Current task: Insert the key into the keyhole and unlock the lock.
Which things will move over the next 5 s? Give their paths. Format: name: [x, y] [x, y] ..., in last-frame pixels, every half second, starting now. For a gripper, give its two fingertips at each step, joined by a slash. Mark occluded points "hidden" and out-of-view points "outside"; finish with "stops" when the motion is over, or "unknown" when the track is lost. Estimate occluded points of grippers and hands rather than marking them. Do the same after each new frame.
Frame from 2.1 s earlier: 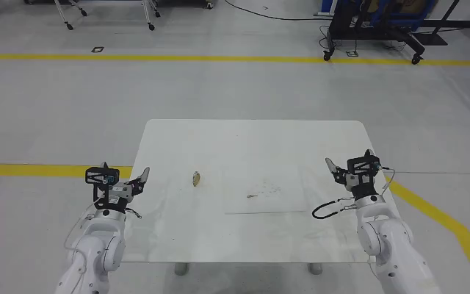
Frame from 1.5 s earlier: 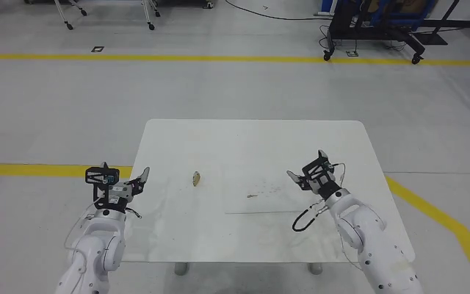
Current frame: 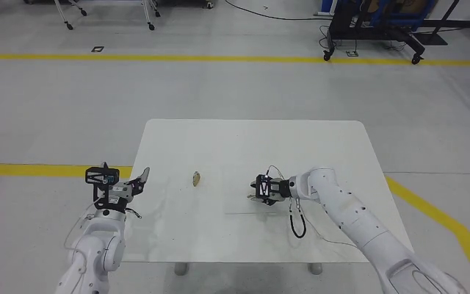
small metal key: [252, 196] [251, 196] [250, 187] [252, 177] [258, 169] [263, 161] [264, 159] [258, 159] [249, 158] [239, 160] [230, 170]
robot's left gripper: [106, 164]/[153, 170] [106, 164]/[153, 170] [106, 164]/[153, 170] [106, 164]/[153, 170] [106, 164]/[153, 170] [106, 164]/[153, 170] [157, 159]/[185, 170] [213, 177]/[208, 176] [225, 175]/[223, 182] [230, 179]/[229, 184] [231, 178]/[231, 180]
robot's right gripper: [252, 202]/[252, 185] [248, 200]/[248, 186] [246, 192]/[246, 191] [262, 158]/[262, 157] [265, 155]/[265, 155] [264, 152]/[264, 152] [264, 152]/[264, 152] [264, 152]/[264, 152] [251, 148]/[251, 147] [239, 152]/[239, 152] [230, 160]/[230, 160]

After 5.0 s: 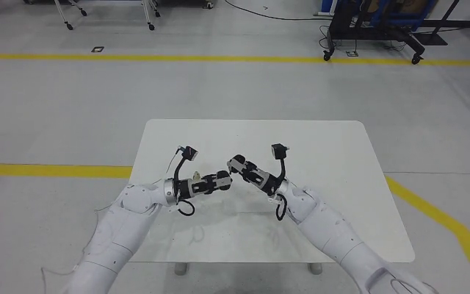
robot's left gripper: [231, 178]/[231, 180] [230, 177]/[232, 178] [230, 175]/[230, 175] [228, 173]/[228, 173] [227, 172]/[228, 173] [228, 173]/[229, 173] [227, 171]/[227, 171] [224, 168]/[224, 168] [226, 169]/[226, 169] [225, 167]/[225, 167] [219, 168]/[219, 168]
robot's right gripper: [230, 160]/[230, 160] [226, 163]/[227, 162] [227, 161]/[227, 161] [230, 161]/[230, 160] [230, 162]/[230, 162] [228, 163]/[228, 162] [229, 162]/[229, 162] [229, 163]/[229, 163] [229, 164]/[229, 164] [228, 166]/[228, 165] [231, 179]/[231, 166]

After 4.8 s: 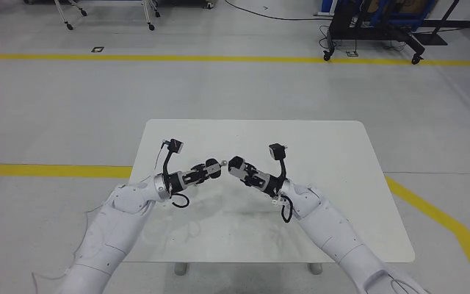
small metal key: [222, 165] [225, 176] [229, 188] [230, 193] [230, 191] [232, 186] [251, 176] stops
robot's left gripper: [221, 165]/[221, 165] [224, 186]/[224, 186] [227, 192]/[228, 192] [229, 195]/[229, 195] [228, 192]/[228, 193] [224, 184]/[226, 190] [212, 173]/[214, 182] [190, 164]/[203, 185] [174, 169]/[199, 193] [193, 175]/[203, 184] [198, 176]/[198, 176]
robot's right gripper: [231, 171]/[230, 162] [247, 190]/[247, 172] [235, 194]/[235, 188] [232, 194]/[232, 190] [230, 194]/[230, 193] [235, 187]/[235, 187] [254, 178]/[254, 178] stops

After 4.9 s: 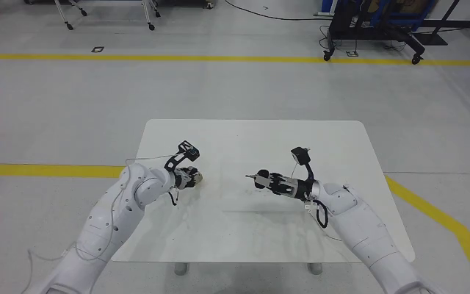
small metal key: [251, 176] [250, 175] [249, 173] [248, 168] [249, 160] [252, 158] [254, 163] [255, 169] [250, 167] [247, 166] [246, 165]
brass padlock: [198, 178] [201, 178] [205, 178] [216, 173] [226, 165] [228, 161] [232, 161] [235, 160] [232, 156] [232, 153] [233, 151]
robot's left gripper: [198, 176]/[199, 177] [198, 175]/[199, 175] [203, 166]/[204, 167] [223, 167]/[223, 167] [226, 163]/[226, 163] [237, 157]/[237, 156] [237, 154]/[237, 154] [240, 154]/[240, 153] [236, 151]/[236, 150] [234, 147]/[234, 147] [236, 145]/[236, 145]
robot's right gripper: [254, 178]/[254, 178] [254, 178]/[254, 178] [254, 178]/[254, 178] [251, 167]/[250, 167] [250, 165]/[250, 165] [258, 157]/[258, 157] [259, 157]/[259, 157] [259, 171]/[259, 171] [250, 170]/[250, 170] [249, 168]/[249, 168] [247, 165]/[247, 166]

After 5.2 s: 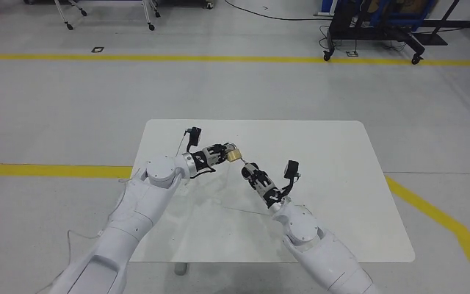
robot's right gripper: [246, 163]/[246, 163] [242, 163]/[242, 163] [240, 164]/[240, 164] [239, 165]/[239, 166] [241, 164]/[241, 164] [240, 163]/[240, 163] [239, 161]/[239, 161] [242, 157]/[243, 165] [244, 155]/[244, 173] [252, 160]/[240, 177] [240, 170]/[240, 170]

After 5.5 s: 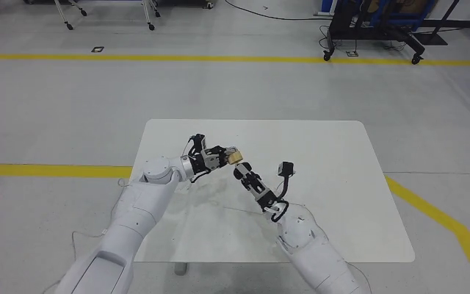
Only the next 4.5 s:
small metal key: [237, 162] [235, 158] [236, 159] [237, 160] [238, 162] [239, 168] [239, 167] [235, 168] [240, 175] [243, 180]
brass padlock: [234, 156] [231, 151] [233, 151] [234, 152] [235, 154] [237, 157] [236, 157] [234, 157] [241, 165] [245, 170]
robot's left gripper: [238, 150]/[238, 150] [236, 145]/[236, 144] [236, 144]/[236, 144] [237, 146]/[237, 145] [241, 147]/[241, 147] [240, 147]/[240, 147] [240, 146]/[240, 146] [239, 145]/[240, 145] [242, 149]/[242, 149] [254, 163]/[254, 163]
robot's right gripper: [238, 164]/[238, 164] [238, 164]/[237, 166] [242, 160]/[236, 168] [239, 159]/[236, 163] [241, 160]/[240, 161] [249, 158]/[249, 158] [252, 159]/[242, 171] [245, 160]/[240, 166] [265, 149]/[252, 162] [274, 146]/[255, 166]

